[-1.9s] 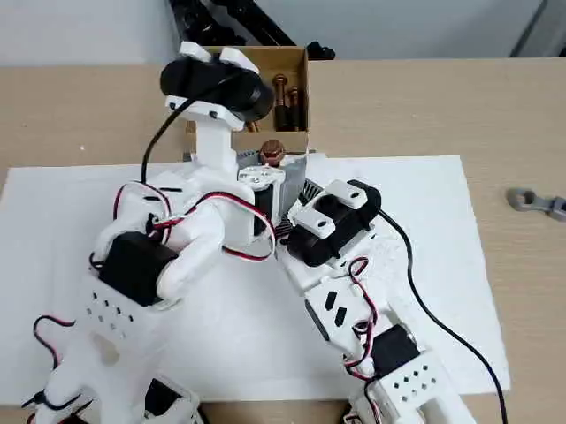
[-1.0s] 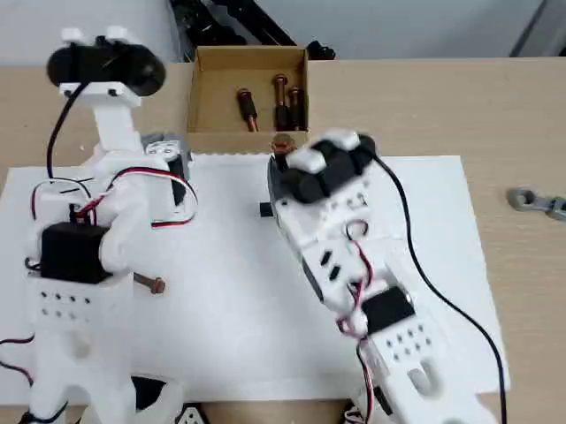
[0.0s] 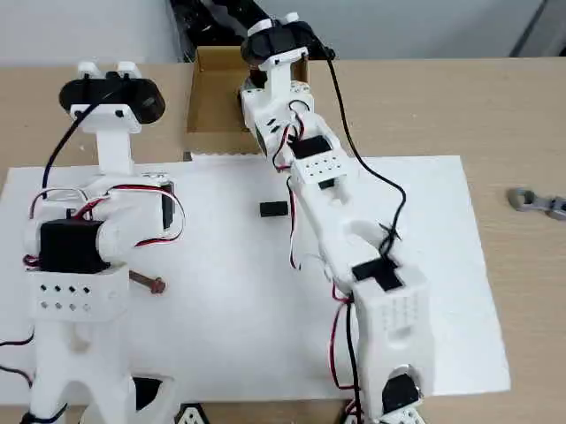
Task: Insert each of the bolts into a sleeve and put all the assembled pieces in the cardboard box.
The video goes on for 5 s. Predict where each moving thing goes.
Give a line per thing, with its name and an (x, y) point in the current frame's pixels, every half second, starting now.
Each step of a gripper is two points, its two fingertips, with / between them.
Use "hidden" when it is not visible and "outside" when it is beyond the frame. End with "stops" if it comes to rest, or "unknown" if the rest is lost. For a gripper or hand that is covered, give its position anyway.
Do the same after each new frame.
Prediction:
copper bolt: (257, 85) (266, 97) (263, 111) hidden (268, 117) stops
copper bolt: (141, 279) (141, 279) (141, 279) (141, 279) (141, 279) (141, 279) (141, 279) (141, 279) (141, 279) (145, 275) (149, 266)
left gripper: (146, 177)/(157, 178) (146, 177)/(157, 178) (146, 185)/(157, 186) (143, 210)/(152, 215) (124, 254)/(134, 265) (120, 258)/(122, 278) (125, 261)/(124, 282) (131, 260)/(126, 287) (136, 265)/(128, 294) (142, 270)/(134, 300) (145, 254)/(137, 281)
right gripper: (248, 86)/(266, 82) (257, 97)/(275, 94) (256, 103)/(280, 98) (256, 101)/(282, 98) (302, 126)/(325, 124) (316, 146)/(336, 144) (336, 220)/(354, 216) (344, 245)/(361, 240) (357, 247)/(373, 243) (363, 248)/(379, 245) (363, 250)/(378, 246)

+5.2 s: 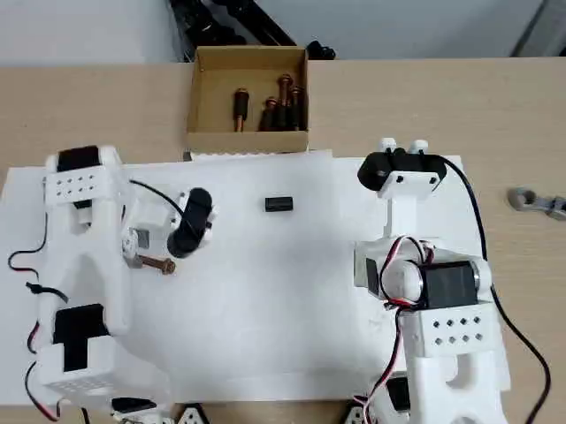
copper bolt: (150, 261) (150, 261) (150, 261) (143, 246) (136, 231) (116, 228) (87, 233) (62, 238) (63, 239) (74, 245) (103, 263)
left gripper: (145, 242)/(136, 267) (153, 243)/(144, 267) (158, 254)/(153, 271) (148, 240)/(145, 255) (138, 226)/(137, 239) (113, 226)/(122, 232) (80, 233)/(96, 233) (55, 238)/(72, 234) (55, 239)/(73, 235) (57, 240)/(77, 237) (55, 240)/(80, 236)
right gripper: (363, 250)/(378, 246) (363, 250)/(378, 246) (363, 250)/(378, 246) (359, 242)/(375, 237) (354, 233)/(371, 227) (313, 202)/(330, 195) (282, 190)/(298, 179) (277, 201)/(292, 184) (277, 209)/(291, 190) (276, 211)/(289, 193) (277, 214)/(287, 195)

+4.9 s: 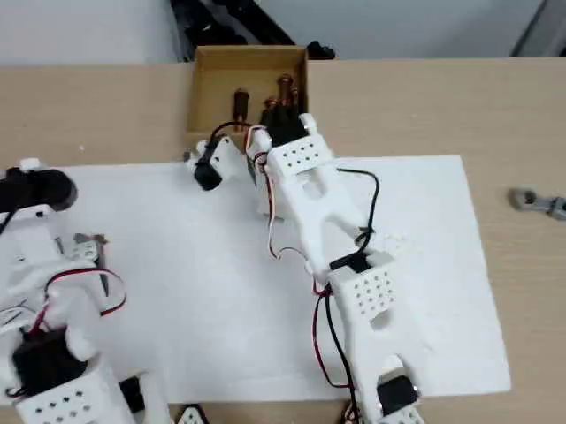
copper bolt: (100, 260) (111, 274) stops
left gripper: (55, 240)/(80, 236) (56, 241)/(80, 236) (61, 246)/(84, 240) (61, 246)/(84, 240) (67, 246)/(91, 241) (85, 245)/(110, 243) (97, 245)/(122, 245) (96, 248)/(120, 248) (96, 252)/(118, 253) (99, 259)/(122, 260) (100, 258)/(122, 259)
right gripper: (277, 213)/(287, 194) (279, 216)/(286, 197) (279, 214)/(286, 197) (280, 209)/(288, 194) (279, 205)/(288, 191) (273, 193)/(284, 180) (266, 184)/(278, 171) (259, 186)/(271, 174) (253, 188)/(265, 176) stops

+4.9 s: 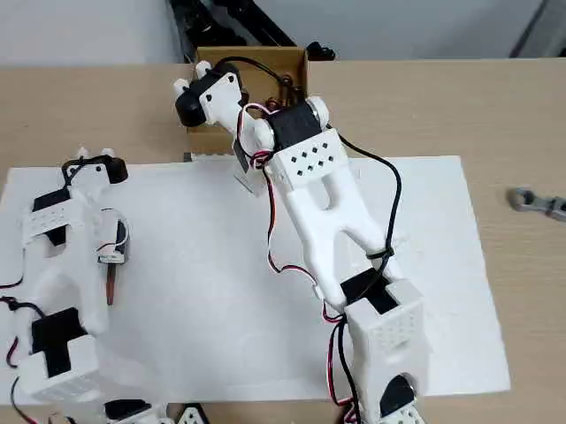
copper bolt: (111, 274) (109, 274) (109, 284) (97, 283) (99, 283) (98, 279) (99, 269) (99, 267) (99, 268) (99, 269) (97, 223)
left gripper: (100, 258)/(122, 259) (99, 260)/(122, 261) (99, 274)/(121, 275) (87, 275)/(104, 274) (90, 283)/(110, 283) (91, 281)/(110, 281) (92, 264)/(108, 264) (92, 261)/(107, 260) (93, 261)/(108, 261) (93, 261)/(108, 261) (89, 215)/(106, 213)
right gripper: (253, 188)/(265, 176) (253, 188)/(265, 176) (253, 188)/(265, 176) (253, 188)/(265, 176) (249, 190)/(261, 178) (243, 194)/(256, 182) (242, 195)/(255, 183) (242, 195)/(255, 183) (242, 195)/(255, 183) (242, 195)/(255, 183) (259, 198)/(272, 186)

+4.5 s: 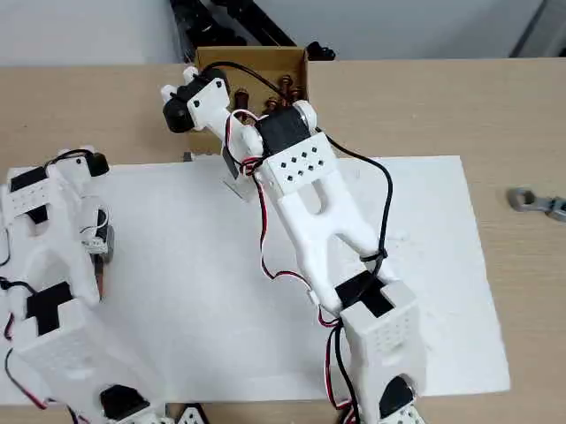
copper bolt: (99, 269) (97, 223) (94, 178) (92, 132) (143, 111) (195, 90) (215, 105) (235, 119) stops
left gripper: (93, 261)/(108, 261) (89, 215)/(106, 213) (85, 168)/(105, 165) (80, 122)/(103, 117) (134, 98)/(161, 93) (187, 75)/(219, 69) (208, 90)/(238, 85) (229, 106)/(257, 102) (230, 107)/(256, 104) stops
right gripper: (242, 195)/(255, 183) (259, 198)/(272, 186) (275, 201)/(290, 189) (291, 204)/(308, 192) (270, 191)/(291, 180) (249, 178)/(274, 169) (250, 182)/(274, 171) (251, 185)/(274, 174) stops

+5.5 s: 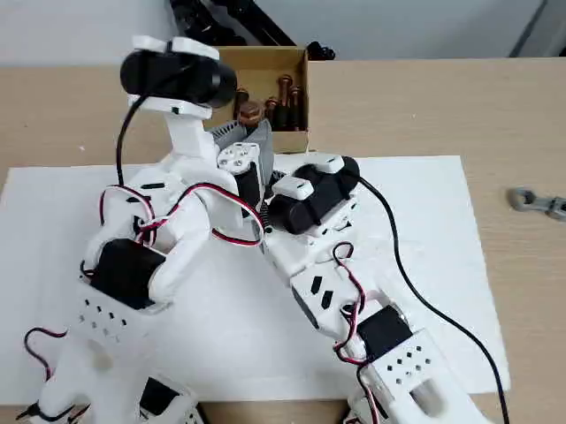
copper bolt: (250, 137) (260, 160) (256, 157) hidden hidden hidden hidden hidden (256, 113) stops
black sleeve: (264, 179) hidden hidden (262, 178) (264, 99) (250, 101) hidden hidden (256, 113) stops
copper bolt with black sleeve: (241, 110) (241, 110) (241, 110) (241, 110) (241, 110) (240, 110) (229, 111) (211, 114) (203, 115) stops
left gripper: (241, 122)/(265, 121) (249, 146)/(272, 147) (242, 151)/(289, 155) (212, 135)/(264, 141) (95, 138)/(108, 138) (107, 169)/(119, 169) (113, 183)/(125, 183) (116, 186)/(128, 186) (118, 187)/(130, 187) (122, 196)/(134, 196) (121, 211)/(132, 212)
right gripper: (253, 187)/(276, 175) (256, 184)/(279, 172) (251, 186)/(274, 175) (249, 185)/(272, 170) (250, 102)/(272, 94) (241, 105)/(260, 98) (237, 106)/(256, 100) (236, 107)/(258, 99) (249, 103)/(271, 94) (304, 142)/(319, 134) (356, 213)/(367, 208)

